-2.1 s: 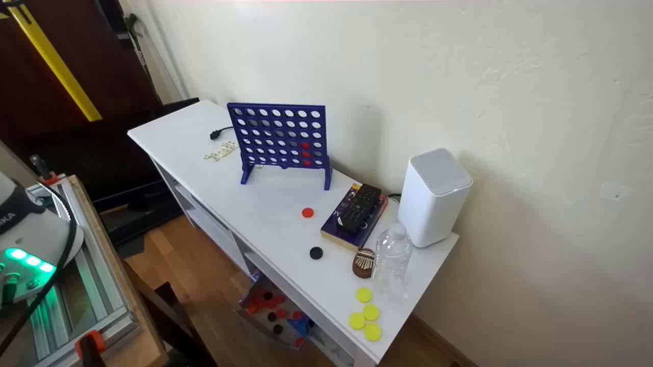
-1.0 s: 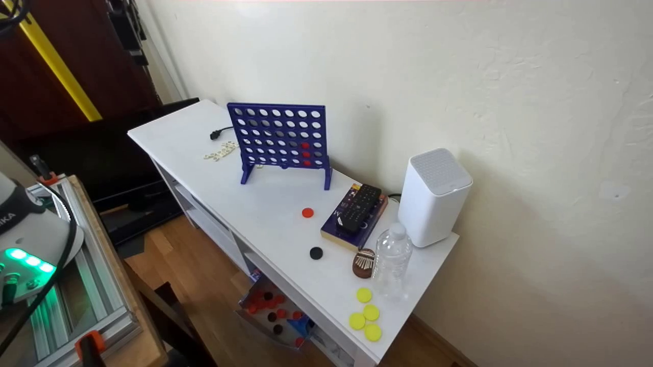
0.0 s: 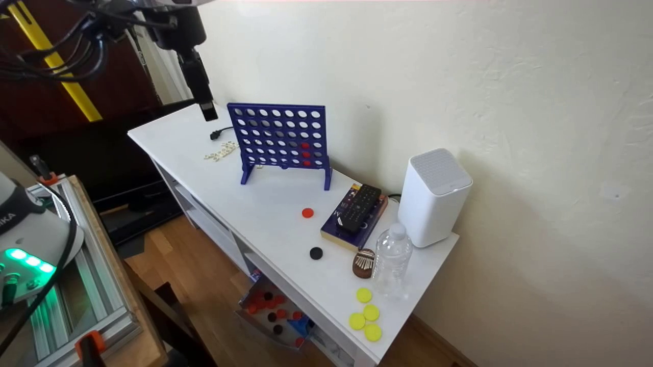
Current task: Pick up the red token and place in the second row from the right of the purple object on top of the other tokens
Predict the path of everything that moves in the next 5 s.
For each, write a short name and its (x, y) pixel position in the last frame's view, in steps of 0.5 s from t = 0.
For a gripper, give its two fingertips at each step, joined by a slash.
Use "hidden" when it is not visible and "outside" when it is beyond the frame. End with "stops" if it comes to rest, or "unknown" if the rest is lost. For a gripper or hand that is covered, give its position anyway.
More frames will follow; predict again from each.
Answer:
gripper: (213, 119)/(207, 99) (250, 143)/(236, 126) (250, 144)/(236, 127) (259, 149)/(245, 131) (284, 169)/(265, 151) (303, 189)/(281, 172) (305, 205)/(283, 187) (309, 208)/(287, 191) (311, 212)/(289, 195) (317, 215)/(295, 199) (322, 216)/(300, 201)

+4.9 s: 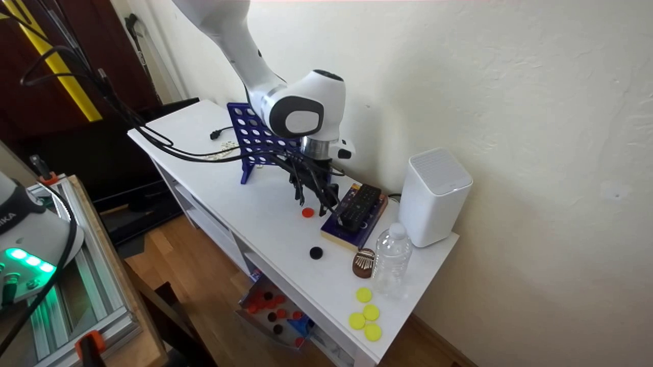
red token: (307, 212) (307, 212) (307, 212) (307, 212) (308, 213) (309, 214) (310, 211) (311, 206) (305, 201) (297, 183) (294, 165)
gripper: (321, 216)/(299, 201) (323, 219)/(300, 204) (323, 222)/(300, 207) (323, 222)/(305, 211) (322, 221)/(304, 210) (318, 219)/(306, 212) (315, 216)/(306, 211) (318, 210)/(309, 205) (311, 203)/(302, 199) (303, 186)/(292, 182) (293, 158)/(282, 155)

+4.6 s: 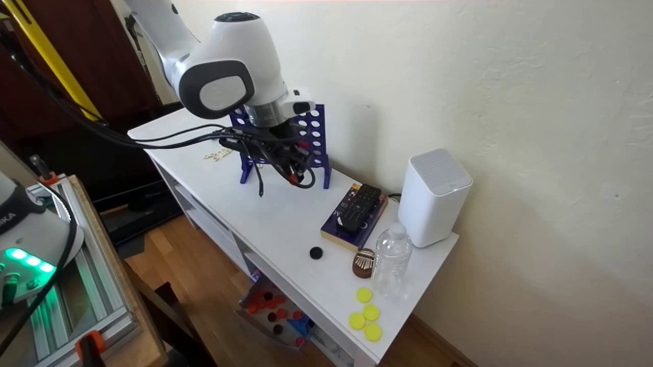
red token: (295, 179) (294, 161) (293, 143) (293, 126) (292, 117) (291, 108) (292, 101) (293, 98) stops
gripper: (300, 181)/(290, 177) (292, 153)/(282, 150) (296, 138)/(285, 135) (301, 127)/(289, 124) (299, 115)/(286, 113) (296, 108)/(283, 106) (297, 100)/(284, 97) (297, 97)/(285, 95) stops

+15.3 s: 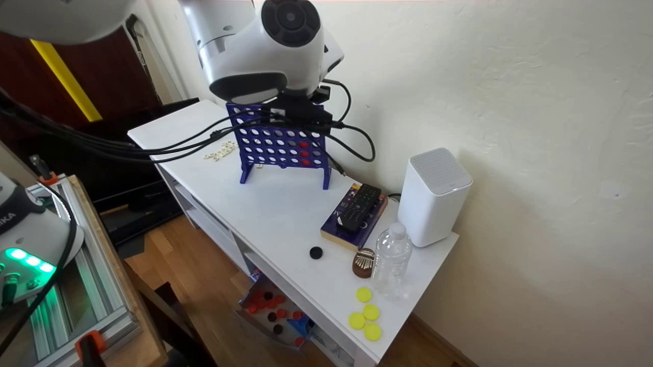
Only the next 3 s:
gripper: (308, 106)/(295, 104) (309, 107)/(286, 104) (311, 105)/(278, 101) (314, 97)/(280, 93) (308, 88)/(272, 82) (302, 89)/(265, 77) (286, 102)/(251, 84)

